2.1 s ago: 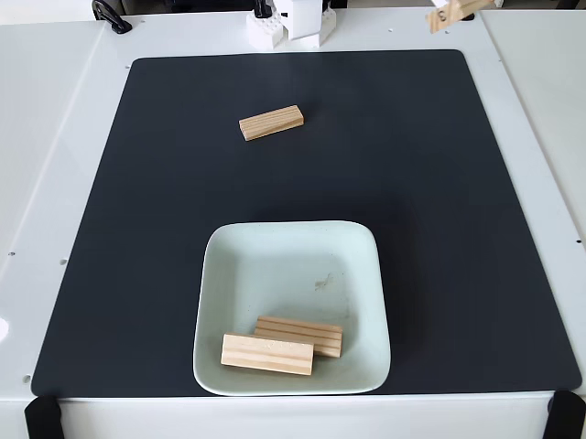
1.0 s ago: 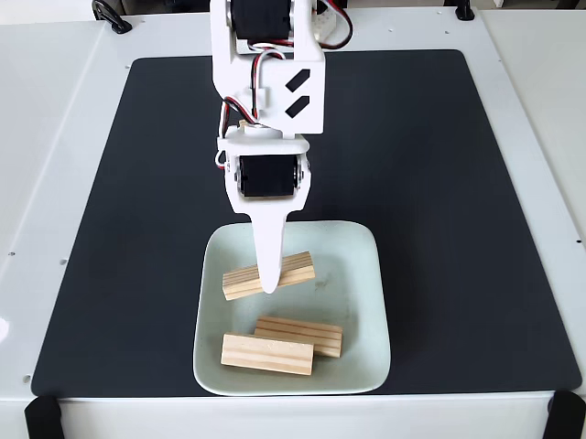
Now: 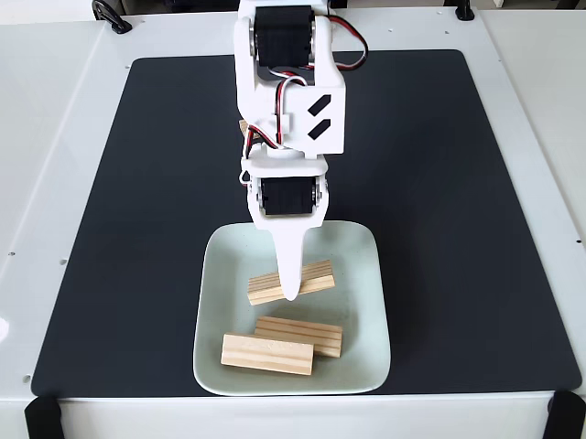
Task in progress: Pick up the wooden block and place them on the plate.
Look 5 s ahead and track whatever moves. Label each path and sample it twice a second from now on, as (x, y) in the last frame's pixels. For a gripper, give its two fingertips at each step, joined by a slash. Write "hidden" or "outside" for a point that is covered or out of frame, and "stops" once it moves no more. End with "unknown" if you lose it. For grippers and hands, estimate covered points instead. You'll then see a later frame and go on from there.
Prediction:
wooden block: (291, 283) (292, 303) stops
gripper: (290, 274)/(290, 282) (290, 274)/(290, 307) (293, 241)/(293, 241) (317, 146)/(317, 146) (307, 120)/(307, 120) (294, 94)/(294, 94) (267, 99)/(267, 99) (258, 103)/(258, 104) (256, 104)/(278, 126) (257, 106)/(281, 134) (262, 118)/(283, 153)

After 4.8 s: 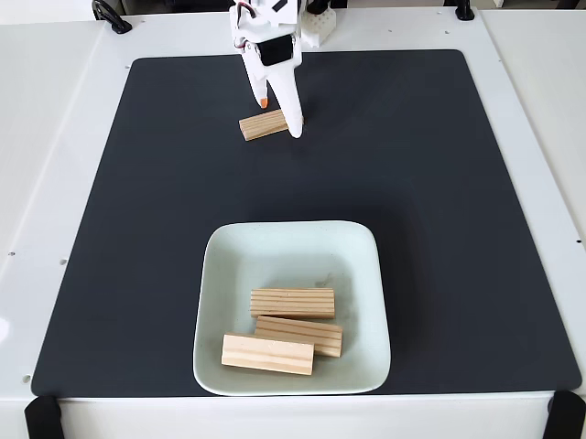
wooden block: (271, 123) (271, 123) (271, 123) (272, 123) (270, 121) (259, 112) (264, 83) (277, 203) (276, 220) (276, 237) (275, 247)
gripper: (262, 112)/(285, 145) (262, 121)/(282, 157) (267, 125)/(289, 160) (267, 127)/(280, 148) (268, 127)/(272, 134) (258, 120)/(261, 125) (268, 90)/(267, 90) (281, 196)/(279, 201) (279, 241)/(279, 250) stops

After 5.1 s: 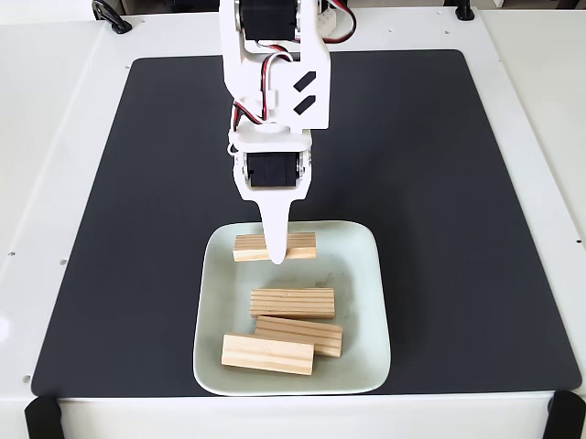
wooden block: (275, 247) (275, 249) (279, 275) stops
gripper: (277, 241)/(276, 250) (277, 241)/(276, 250) (281, 242)/(277, 275) (283, 239)/(283, 239) (282, 225)/(282, 225) (286, 142)/(286, 142) (265, 8)/(265, 8) outside outside (270, 75)/(270, 75) (277, 91)/(277, 91)

